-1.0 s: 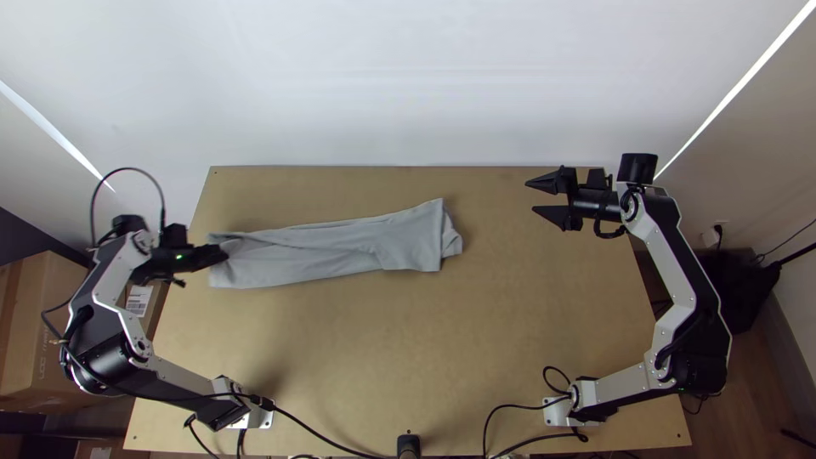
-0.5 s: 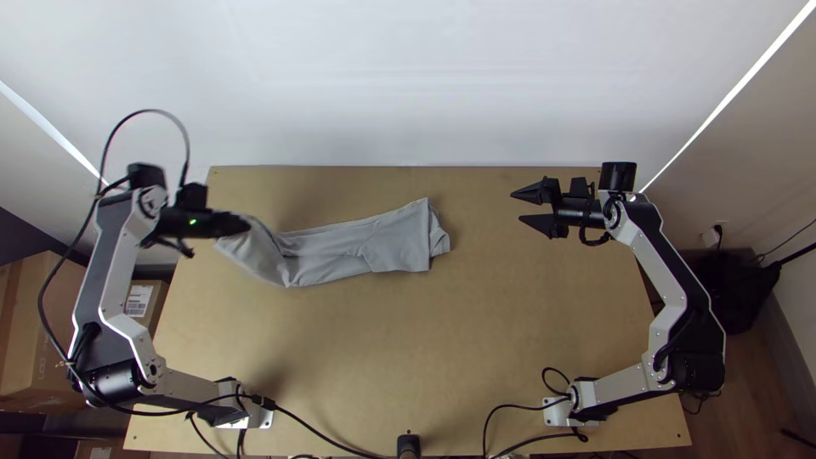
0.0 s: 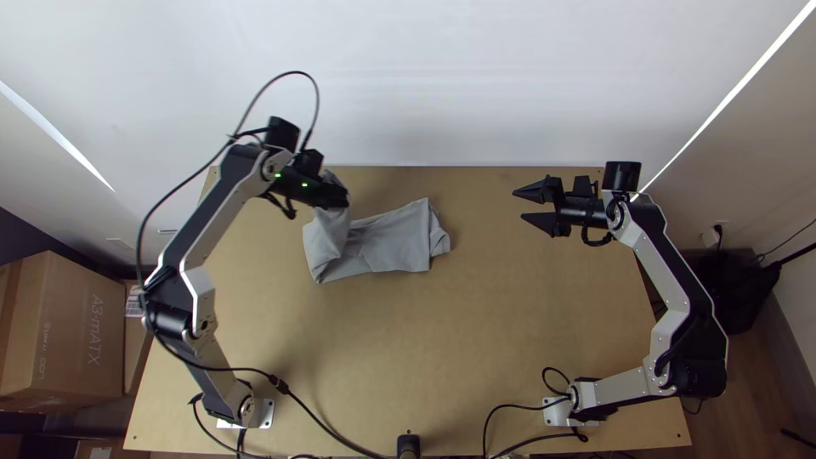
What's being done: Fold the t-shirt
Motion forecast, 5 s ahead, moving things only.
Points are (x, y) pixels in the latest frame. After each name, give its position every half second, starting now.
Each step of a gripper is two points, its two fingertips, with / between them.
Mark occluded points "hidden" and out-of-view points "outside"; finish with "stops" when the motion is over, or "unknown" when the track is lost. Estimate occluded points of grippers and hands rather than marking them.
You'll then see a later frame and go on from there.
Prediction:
grey t-shirt: (372, 238) (379, 240) (386, 241) (387, 241) (387, 240) (388, 240) (388, 240) (388, 240) (388, 240) (424, 223) (461, 207)
robot's left gripper: (334, 206)/(360, 207) (389, 215)/(417, 220) (416, 194)/(445, 200) (328, 154)/(359, 150) (277, 159)/(308, 150) (251, 174)/(282, 163) (239, 173)/(270, 162) (209, 174)/(241, 160) (208, 181)/(240, 166) stops
robot's right gripper: (510, 189)/(520, 214) (505, 195)/(517, 219) (476, 214)/(493, 233) (421, 214)/(444, 224) (384, 213)/(407, 221) (432, 191)/(454, 203) (434, 215)/(454, 225) (400, 226)/(422, 230) (424, 213)/(449, 215) (406, 225)/(431, 224) (419, 209)/(442, 215)

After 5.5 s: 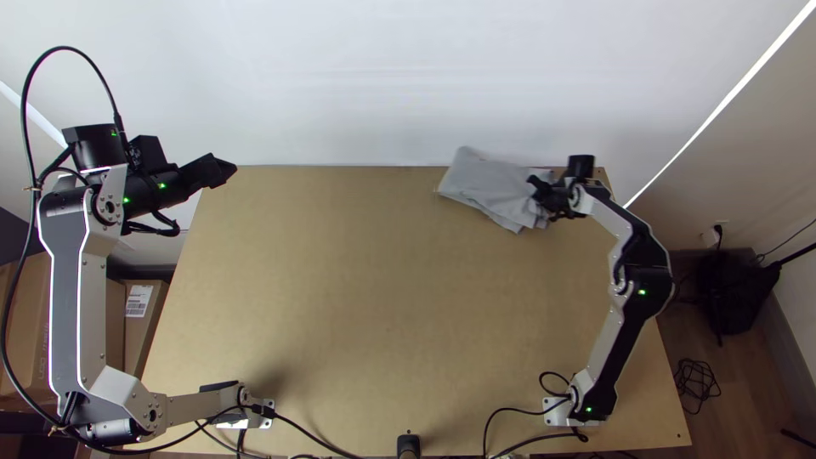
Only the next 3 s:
grey t-shirt: (497, 190) (561, 208) (574, 212) stops
robot's left gripper: (210, 182)/(241, 168) (212, 184)/(244, 170) (186, 174)/(222, 165) (175, 202)/(217, 196) (213, 241)/(252, 241) (239, 270)/(276, 277) (241, 278)/(277, 281)
robot's right gripper: (524, 185)/(545, 203) (602, 210)/(622, 234) (677, 170)/(717, 191) (677, 204)/(739, 216) (585, 265)/(640, 258) (547, 276)/(580, 276) (554, 274)/(587, 277)

